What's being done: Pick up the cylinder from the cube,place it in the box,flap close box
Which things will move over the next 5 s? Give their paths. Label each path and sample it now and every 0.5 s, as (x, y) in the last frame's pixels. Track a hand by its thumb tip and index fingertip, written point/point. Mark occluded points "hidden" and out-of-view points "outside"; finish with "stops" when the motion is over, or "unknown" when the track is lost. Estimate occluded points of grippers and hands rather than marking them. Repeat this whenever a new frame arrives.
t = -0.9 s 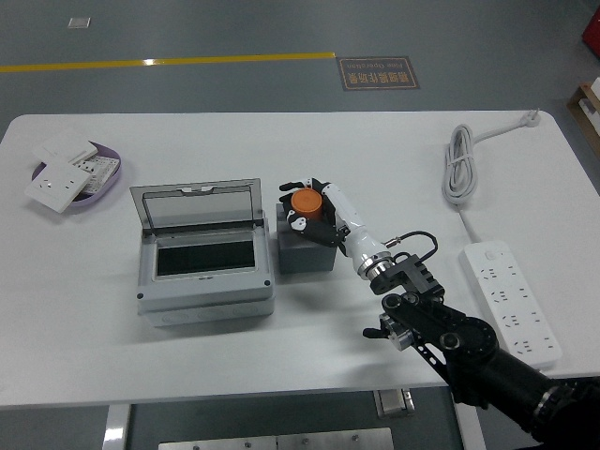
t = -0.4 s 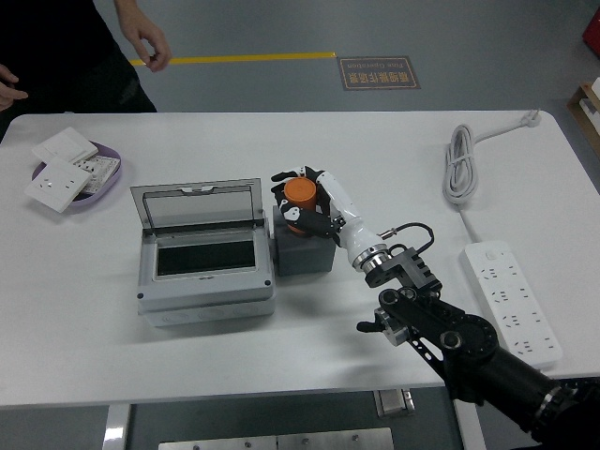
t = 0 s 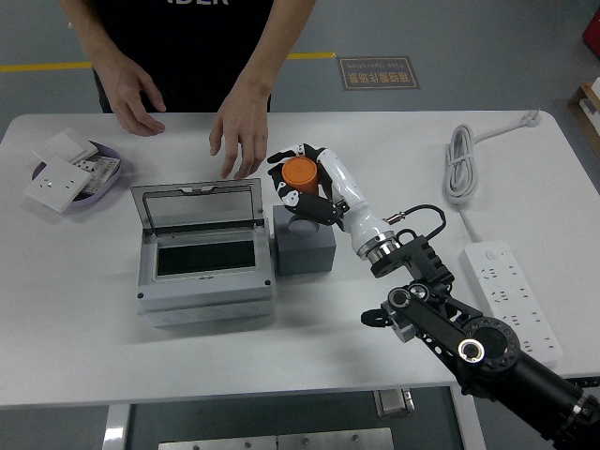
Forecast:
orange cylinder: (302, 182) (234, 217) (204, 242) (214, 252) (210, 258) (215, 257) (218, 261) (223, 259) (223, 259) (221, 259) (216, 260)
white and black robot hand: (280, 188)/(267, 160) (206, 233)/(190, 214) (178, 262)/(165, 247) (192, 272)/(178, 253) (191, 278)/(173, 257) (179, 275)/(164, 246) (142, 254)/(128, 212) (151, 221)/(139, 177) (177, 208)/(169, 168) (201, 214)/(194, 175) (206, 248)/(196, 208)
human hand on the left: (163, 110)/(163, 129) (157, 184)/(133, 215) (167, 196)/(140, 236) (165, 188)/(142, 233) (168, 187)/(144, 232) (169, 187)/(144, 232) (167, 184)/(144, 231) (166, 186)/(144, 231) (169, 187)/(146, 231) stops
human hand on the right: (213, 153)/(224, 175) (237, 182)/(272, 199) (232, 196)/(265, 224) (243, 183)/(267, 221) (242, 183)/(269, 221) (243, 182)/(270, 222) (255, 210)/(251, 245) (279, 213)/(274, 249) (264, 196)/(275, 234) (249, 186)/(272, 220) (250, 193)/(278, 217)

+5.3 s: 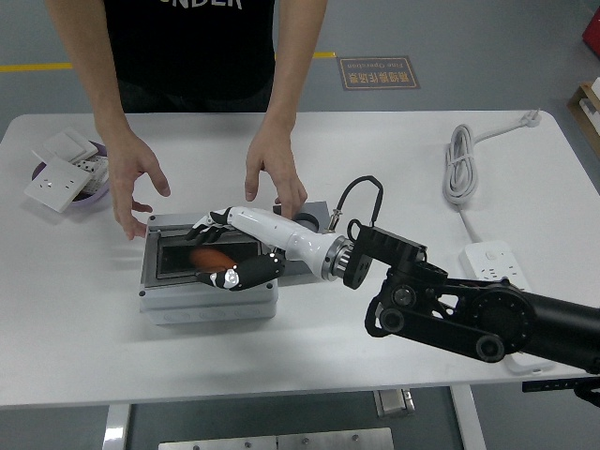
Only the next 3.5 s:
white and black robot hand: (196, 277)/(187, 237) (230, 217)/(222, 187) (313, 143)/(310, 118) (414, 143)/(417, 124) (418, 141)/(424, 119) (411, 147)/(422, 120) (407, 148)/(420, 120) (407, 151)/(420, 123)
human hand on the left: (167, 194)/(145, 234) (49, 98)/(58, 112) outside outside outside outside outside outside

